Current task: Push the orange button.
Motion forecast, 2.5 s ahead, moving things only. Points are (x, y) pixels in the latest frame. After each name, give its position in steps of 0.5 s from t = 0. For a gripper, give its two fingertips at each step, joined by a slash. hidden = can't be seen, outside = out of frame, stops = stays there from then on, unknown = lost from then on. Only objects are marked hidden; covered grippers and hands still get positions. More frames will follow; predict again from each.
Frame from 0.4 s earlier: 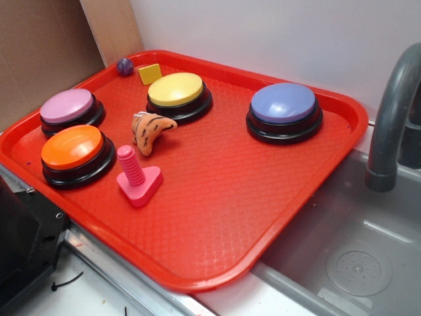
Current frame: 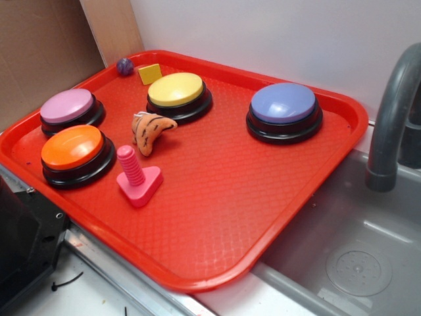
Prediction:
robot's right gripper: outside (61, 65)/(89, 79) (75, 126)/(98, 146) (74, 128)/(96, 149) (70, 87)/(96, 107) (72, 80)/(96, 98)

